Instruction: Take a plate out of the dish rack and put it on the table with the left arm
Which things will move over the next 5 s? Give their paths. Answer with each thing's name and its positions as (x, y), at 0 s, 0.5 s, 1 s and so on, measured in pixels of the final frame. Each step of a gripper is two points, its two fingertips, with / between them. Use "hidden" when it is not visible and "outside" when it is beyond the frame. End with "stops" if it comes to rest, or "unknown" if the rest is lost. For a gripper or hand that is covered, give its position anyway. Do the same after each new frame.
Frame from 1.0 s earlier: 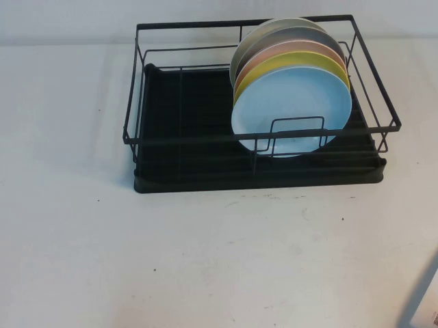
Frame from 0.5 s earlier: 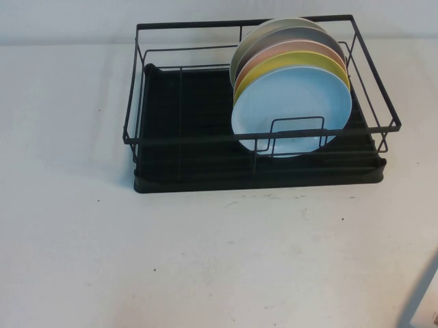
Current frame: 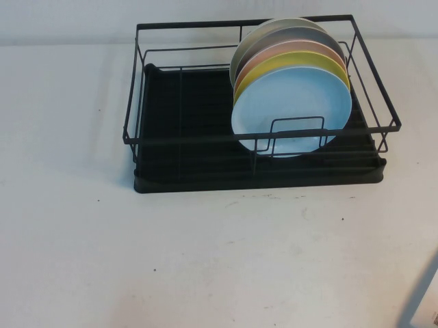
light blue plate: (292, 111) (292, 111) (292, 111) (292, 111) (292, 111) (292, 111) (292, 111) (294, 111) (298, 13) (256, 94) (240, 206)
robot's left gripper: outside outside outside (61, 107)/(61, 107) (196, 65)/(196, 65) (253, 65)/(266, 87) (274, 65)/(287, 88) (275, 77)/(278, 82) outside (206, 64)/(211, 64) (195, 220)/(198, 220)

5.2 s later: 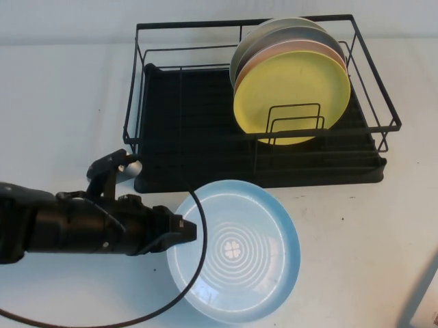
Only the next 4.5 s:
robot's left gripper: (190, 233)/(194, 233) (185, 229)/(201, 232) (156, 178)/(162, 180) (112, 216)/(113, 216) (20, 200)/(20, 200) outside outside outside stops

